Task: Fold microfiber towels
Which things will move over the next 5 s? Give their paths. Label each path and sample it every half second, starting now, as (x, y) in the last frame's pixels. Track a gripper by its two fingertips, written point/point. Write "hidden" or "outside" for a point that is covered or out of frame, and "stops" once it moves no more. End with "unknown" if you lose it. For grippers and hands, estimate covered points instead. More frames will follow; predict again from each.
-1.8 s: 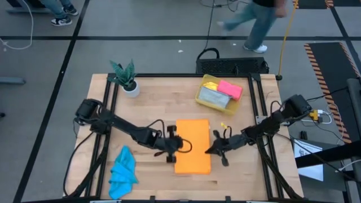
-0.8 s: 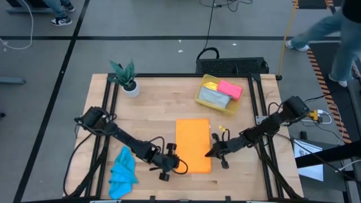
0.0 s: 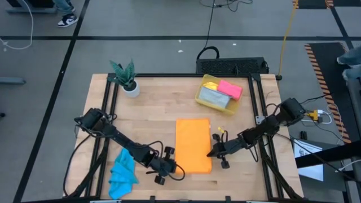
orange microfiber towel: (193, 145) (193, 145) (193, 145) (192, 147) (193, 145) (194, 146) (195, 147) (197, 149) (198, 151) (198, 163) (199, 157)
robot's left gripper: (175, 168)/(175, 168) (179, 169)/(178, 171) (178, 170)/(175, 176) (177, 172)/(177, 172) (179, 170)/(179, 170) (179, 169)/(179, 169) (180, 172)/(179, 175) (180, 170)/(177, 177) (179, 170)/(179, 171) (181, 182)/(181, 182) (185, 155)/(185, 156)
robot's right gripper: (207, 156)/(207, 156) (209, 166)/(209, 166) (212, 172)/(212, 172) (211, 174)/(209, 171) (210, 173)/(207, 169) (210, 171)/(210, 171) (210, 171)/(210, 171) (210, 171)/(210, 171) (210, 172)/(210, 172) (214, 183)/(214, 183) (212, 157)/(212, 157)

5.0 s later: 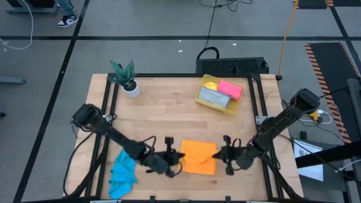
orange microfiber towel: (199, 157) (199, 152) (201, 150) stops
robot's left gripper: (185, 155)/(185, 156) (185, 140)/(185, 140) (189, 139)/(189, 139) (191, 129)/(191, 129) (190, 132)/(190, 132) (189, 134)/(189, 135) (186, 127)/(187, 132) (187, 137)/(188, 141) (184, 139)/(185, 143) (190, 134)/(192, 138) (188, 136)/(189, 140)
robot's right gripper: (212, 157)/(212, 157) (213, 148)/(213, 147) (216, 151)/(216, 151) (219, 141)/(219, 141) (218, 141)/(218, 141) (217, 141)/(218, 139) (218, 140)/(219, 136) (215, 142)/(215, 141) (216, 146)/(216, 146) (215, 145)/(215, 145) (218, 143)/(218, 140)

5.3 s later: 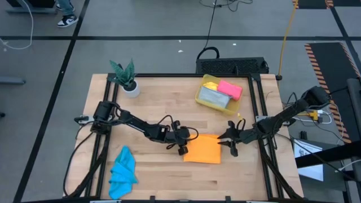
robot's left gripper: (188, 135)/(190, 139) (194, 141)/(195, 145) (193, 143)/(193, 147) (193, 143)/(193, 148) (192, 145)/(193, 150) (192, 145)/(193, 150) (191, 145)/(192, 149) (191, 145)/(192, 149) (190, 145)/(191, 150) (189, 140)/(191, 144) (186, 135)/(188, 139)
robot's right gripper: (218, 143)/(217, 139) (219, 138)/(219, 135) (220, 141)/(220, 139) (218, 140)/(218, 140) (218, 141)/(218, 141) (217, 143)/(217, 139) (217, 139)/(217, 136) (217, 139)/(217, 137) (218, 138)/(218, 137) (216, 135)/(216, 135) (216, 135)/(216, 135)

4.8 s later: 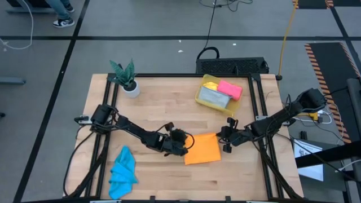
orange microfiber towel: (201, 149) (201, 149) (201, 150) (200, 150) (198, 152) (197, 153) (197, 153) (195, 154) stops
robot's left gripper: (185, 132)/(187, 136) (188, 138)/(188, 139) (188, 142)/(188, 142) (185, 141)/(185, 142) (184, 146)/(184, 147) (182, 150)/(182, 151) (174, 148)/(176, 153) (184, 163)/(184, 165) (182, 163)/(182, 163) (174, 164)/(174, 164) (183, 160)/(183, 160)
robot's right gripper: (216, 135)/(216, 135) (216, 135)/(216, 135) (215, 135)/(215, 135) (214, 135)/(214, 135) (212, 134)/(213, 132) (211, 134)/(212, 131) (207, 144)/(207, 141) (205, 145)/(204, 143) (204, 148)/(203, 145) (201, 152)/(200, 149) (201, 150)/(201, 148)

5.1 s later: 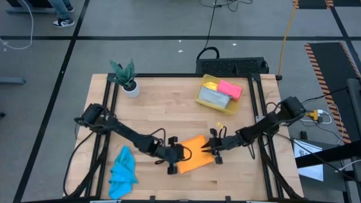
orange microfiber towel: (193, 154) (194, 144) (195, 144) (196, 143) (197, 142) (199, 142) (198, 144) (197, 149) (197, 149) (197, 150) (197, 157)
robot's left gripper: (184, 158)/(184, 159) (177, 141)/(177, 141) (184, 141)/(184, 141) (178, 141)/(178, 141) (185, 149)/(185, 150) (181, 135)/(181, 136) (191, 144)/(191, 145) (189, 127)/(189, 128) (198, 142)/(198, 142) (194, 131)/(194, 131) (194, 126)/(194, 126)
robot's right gripper: (201, 151)/(201, 148) (204, 144)/(204, 142) (202, 143)/(202, 140) (205, 139)/(206, 136) (207, 137)/(207, 135) (211, 146)/(211, 144) (210, 143)/(210, 141) (208, 155)/(207, 153) (209, 154)/(208, 152) (210, 156)/(210, 156) (208, 162)/(208, 162)

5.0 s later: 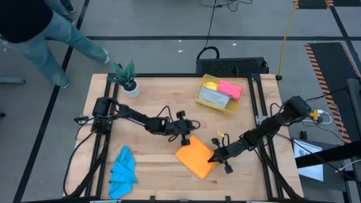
orange microfiber towel: (197, 157) (197, 153) (195, 140) (196, 140) (199, 143) stops
robot's left gripper: (194, 126)/(194, 126) (194, 139)/(194, 140) (195, 128)/(195, 128) (190, 141)/(190, 142) (188, 133)/(188, 133) (192, 146)/(192, 147) (190, 145)/(190, 145) (188, 159)/(187, 160) (188, 153)/(184, 160) (189, 154)/(186, 157) (192, 156)/(192, 157)
robot's right gripper: (208, 162)/(208, 162) (211, 160)/(211, 160) (211, 162)/(211, 162) (206, 145)/(206, 145) (209, 158)/(209, 158) (206, 141)/(206, 141) (208, 143)/(208, 143) (208, 151)/(208, 150) (208, 152)/(207, 149) (208, 152)/(208, 149) (213, 165)/(211, 161)

